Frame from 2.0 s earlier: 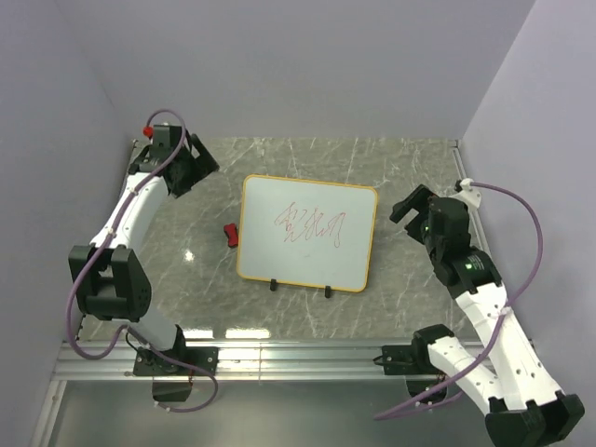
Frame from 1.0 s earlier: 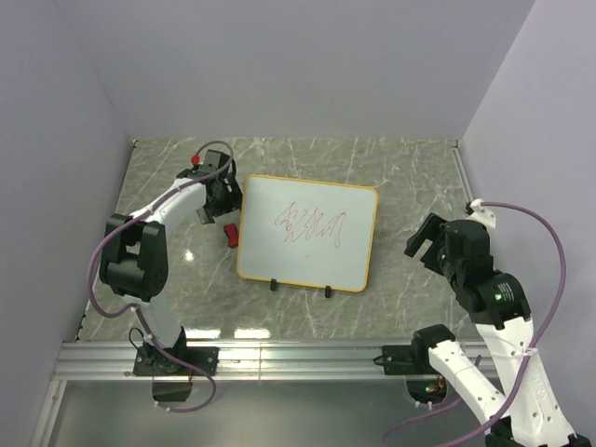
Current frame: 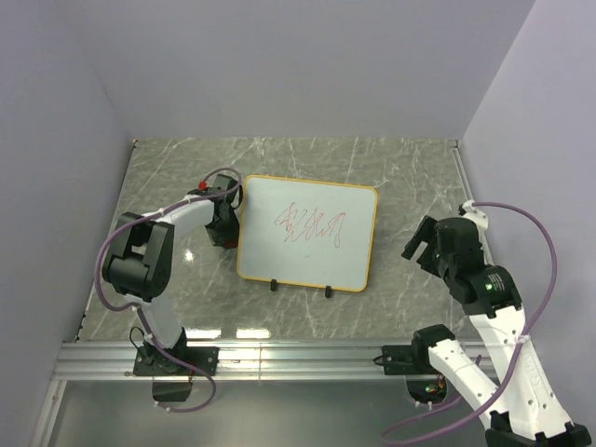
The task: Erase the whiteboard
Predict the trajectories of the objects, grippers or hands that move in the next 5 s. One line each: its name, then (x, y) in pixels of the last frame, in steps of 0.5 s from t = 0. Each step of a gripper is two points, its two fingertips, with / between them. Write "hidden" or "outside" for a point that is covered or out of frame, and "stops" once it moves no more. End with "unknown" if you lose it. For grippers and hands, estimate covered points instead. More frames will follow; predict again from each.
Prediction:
yellow-framed whiteboard: (306, 233) (306, 233) (306, 233) (306, 233) (306, 233) (306, 233) (306, 227) (306, 225) (305, 231) (304, 220) (305, 215)
red eraser: (230, 237) (224, 233) (221, 178) (297, 198) hidden (351, 228) hidden (310, 210) (360, 251) hidden hidden
robot's left gripper: (224, 245)/(235, 240) (220, 239)/(229, 235) (217, 189)/(227, 185) (290, 216)/(300, 215) (354, 231)/(364, 231) (352, 241)/(362, 240) (286, 214)/(295, 210) (280, 216)/(289, 214) (352, 259)/(361, 259) (275, 246)/(284, 244) (290, 235)/(299, 234)
robot's right gripper: (408, 246)/(439, 261) (389, 215)/(419, 228) (371, 190)/(387, 206) (363, 191)/(370, 201) (366, 200)/(370, 205) (366, 206)/(370, 209) stops

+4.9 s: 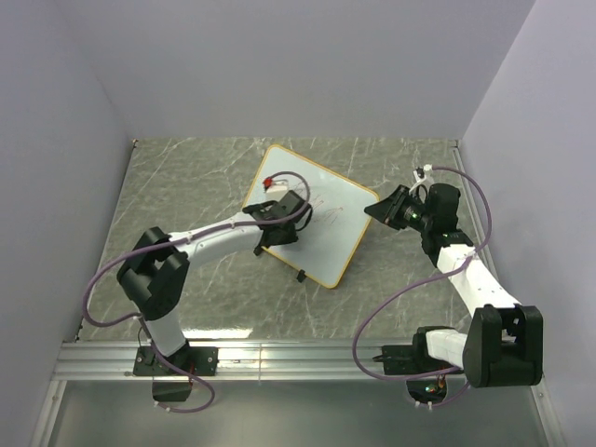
red eraser: hidden hidden (274, 204) hidden hidden (296, 175) (316, 179) (281, 191) (307, 188) (350, 222) (292, 188)
robot's left gripper: (279, 237)/(289, 236) (321, 237)/(330, 237) (265, 208)/(274, 206) (291, 211)/(301, 211) (288, 206)/(297, 204) (275, 177)/(284, 176) (314, 190)/(323, 190) (271, 194)/(280, 193) (288, 193)/(297, 193) (341, 227)/(350, 228) (286, 191)/(295, 190)

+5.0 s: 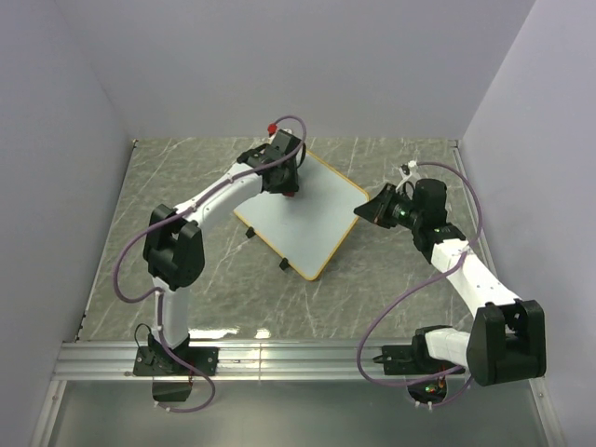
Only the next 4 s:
red eraser: (291, 187) (305, 201) (330, 210) hidden hidden (235, 253) stops
robot's left gripper: (286, 191)/(295, 190) (294, 204)/(304, 204) (325, 213)/(335, 214) (283, 169)/(292, 167) (220, 218)/(230, 215) (202, 254)/(231, 247) (203, 244)/(234, 234) (189, 162)/(224, 147) (193, 170)/(229, 158)
robot's right gripper: (356, 210)/(357, 211) (356, 210)/(357, 211) (357, 211)/(358, 212) (352, 208)/(356, 209) (358, 197)/(380, 206) (379, 195)/(403, 209) (389, 214)/(413, 230) (375, 242)/(394, 248) (366, 268)/(384, 272)

